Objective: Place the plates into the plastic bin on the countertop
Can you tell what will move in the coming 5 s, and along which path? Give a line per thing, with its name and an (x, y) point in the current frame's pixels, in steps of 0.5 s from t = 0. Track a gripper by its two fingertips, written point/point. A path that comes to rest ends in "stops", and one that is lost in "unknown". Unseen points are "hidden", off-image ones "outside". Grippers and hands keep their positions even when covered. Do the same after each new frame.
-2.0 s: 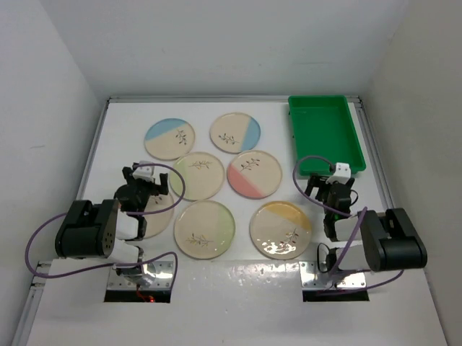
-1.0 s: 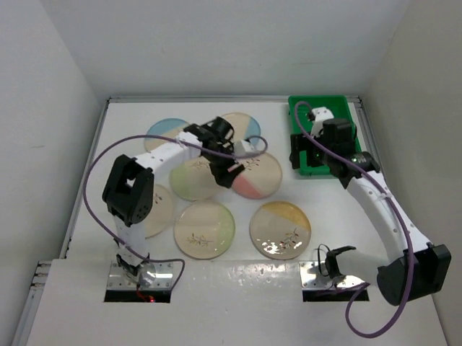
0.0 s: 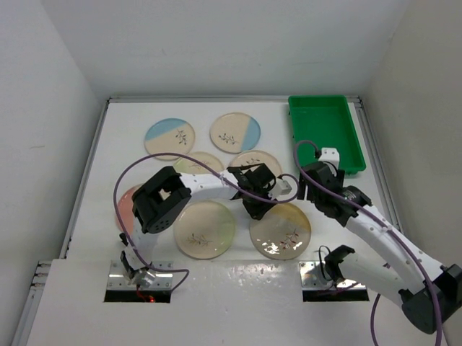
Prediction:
yellow and cream plate: (280, 230) (270, 231) (260, 229) (255, 221) (290, 177) (332, 129) (321, 138) stops
robot's left gripper: (258, 214)/(261, 220) (251, 210)/(251, 210) (247, 203)/(247, 203) (243, 199)/(244, 200) (219, 136)/(226, 146) (200, 176)/(206, 185) (199, 177)/(205, 186) (169, 164)/(181, 168) (178, 172)/(178, 172) (184, 150)/(184, 150) (184, 162)/(184, 162)
robot's right gripper: (305, 188)/(328, 190) (284, 213)/(307, 213) (271, 223)/(285, 223) (274, 222)/(275, 222) (294, 143)/(295, 145) (340, 138)/(340, 140) (328, 139)/(333, 154) (323, 135)/(340, 145) (271, 152)/(293, 150) (218, 159)/(233, 154) (214, 164)/(223, 164)

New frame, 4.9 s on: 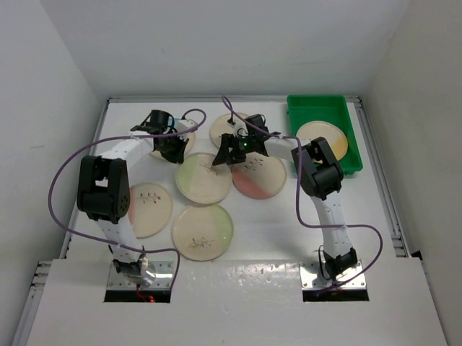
green and cream plate: (204, 178) (201, 179) (197, 182) (200, 175) (267, 120) (326, 134) (323, 137) stops
green and cream plate: (203, 231) (203, 231) (203, 231) (203, 231) (203, 231) (203, 231) (203, 231) (203, 231) (203, 231) (213, 215) (214, 205)
robot's left gripper: (184, 161)/(184, 161) (183, 161)/(183, 161) (185, 157)/(185, 157) (179, 144)/(188, 150) (162, 128)/(172, 133) (166, 144)/(175, 149) (180, 152)/(189, 159) (194, 194)/(200, 205) (199, 204)/(199, 204) (205, 185)/(205, 185) (200, 174)/(203, 181)
robot's right gripper: (214, 164)/(223, 164) (214, 165)/(222, 166) (216, 172)/(218, 173) (221, 168)/(222, 169) (299, 118)/(300, 119) (337, 146)/(337, 148) (331, 150)/(332, 154) (328, 146)/(337, 157) (299, 143)/(318, 147) (232, 209)/(243, 206) (230, 202)/(231, 202)

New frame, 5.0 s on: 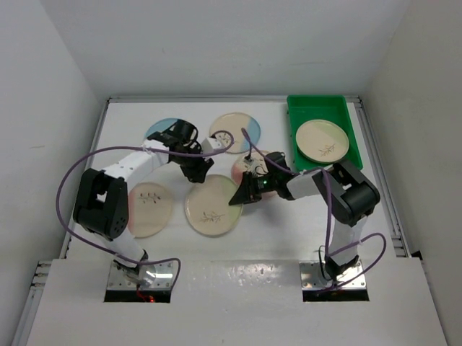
green and cream plate: (214, 205) (307, 114) (324, 131) (323, 138) stops
pink and cream plate: (144, 210) (144, 210) (144, 210) (144, 210) (144, 210) (168, 209) (179, 201) (184, 196) (293, 127) (323, 123) (325, 136)
robot's left gripper: (200, 174)/(203, 181) (167, 142)/(176, 149) (147, 158)/(159, 163) (125, 174)/(142, 179) (128, 193)/(137, 196) (152, 187)/(152, 187) (165, 175)/(165, 175) (165, 172)/(166, 173) (148, 147)/(157, 151) (150, 151)/(159, 154) (151, 152)/(161, 155)
robot's right gripper: (230, 202)/(231, 202) (313, 123)/(314, 126) (327, 141)/(328, 144) (325, 149)/(332, 159) (324, 135)/(343, 146) (242, 171)/(258, 167) (199, 191)/(211, 189) (198, 194)/(199, 194) (294, 121)/(295, 123) (327, 139)/(328, 142) (325, 150)/(332, 162)

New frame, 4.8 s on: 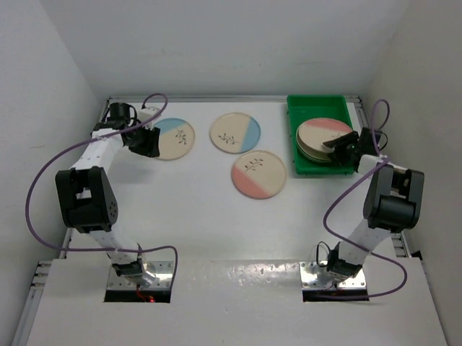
blue and cream plate: (170, 139) (170, 139) (178, 149) (185, 162) (189, 176) (194, 185) (198, 193) (243, 169) (325, 128) (325, 136) (325, 136)
robot's left gripper: (150, 151)/(160, 155) (148, 147)/(160, 149) (153, 144)/(154, 144) (167, 157)/(171, 160) (176, 162)/(176, 162) (182, 167)/(182, 167) (184, 168)/(184, 168) (171, 151)/(175, 154) (169, 148)/(174, 151) (188, 154)/(195, 159) (229, 167)/(238, 174)
robot's right gripper: (325, 144)/(329, 154) (325, 145)/(339, 158) (314, 136)/(333, 143) (299, 139)/(319, 142) (246, 159)/(264, 154) (218, 178)/(232, 177) (211, 182)/(215, 182) (236, 163)/(237, 163) (337, 137)/(338, 140) (333, 140)/(339, 153) (334, 142)/(351, 155)

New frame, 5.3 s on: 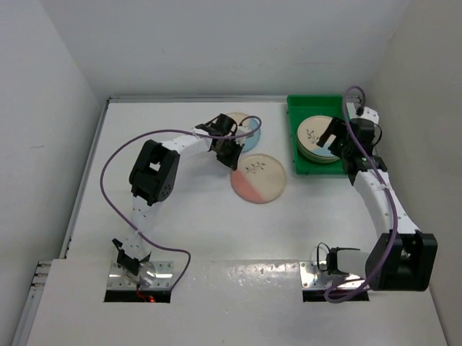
pink and cream plate: (258, 178) (246, 195) (241, 189) (275, 156) (329, 126) (326, 134) stops
blue and cream plate: (235, 133) (235, 133) (235, 133) (235, 133) (235, 133) (235, 133) (236, 142) (235, 162) (228, 180) (220, 189) (232, 177)
robot's left gripper: (236, 169)/(236, 169) (231, 173)/(231, 173) (223, 173)/(223, 173) (213, 133)/(217, 138) (212, 134)/(218, 140) (211, 132)/(222, 135) (215, 137)/(215, 137) (210, 159)/(212, 161) (211, 171)/(211, 171) (214, 164)/(214, 164) (212, 157)/(215, 162)
robot's right gripper: (322, 137)/(345, 148) (259, 186)/(276, 184) (247, 197)/(249, 198) (288, 143)/(290, 145) (332, 139)/(333, 142) (327, 137)/(343, 154) (323, 139)/(347, 150) (299, 146)/(327, 148) (268, 165)/(283, 163) (238, 183)/(251, 182) (242, 180)/(243, 180)

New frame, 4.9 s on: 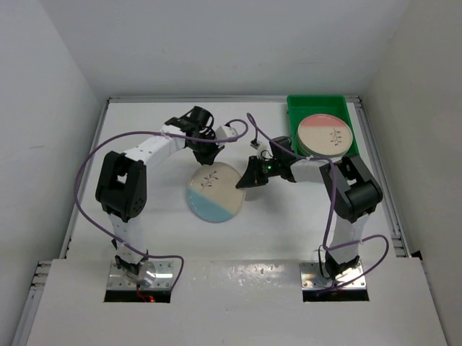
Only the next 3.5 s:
blue and cream plate: (216, 192) (298, 118) (322, 129) (324, 130) stops
robot's left gripper: (213, 164)/(213, 164) (194, 130)/(206, 143) (193, 138)/(205, 150) (193, 137)/(205, 149) (192, 137)/(205, 149) (192, 137)/(204, 149) (168, 166)/(181, 181) (155, 197)/(170, 216)
robot's right gripper: (238, 185)/(239, 185) (314, 129)/(315, 130) (333, 142)/(333, 144) (336, 142)/(336, 144) (337, 142)/(339, 151) (331, 147)/(349, 165) (321, 186)/(345, 198) (308, 204)/(330, 215)

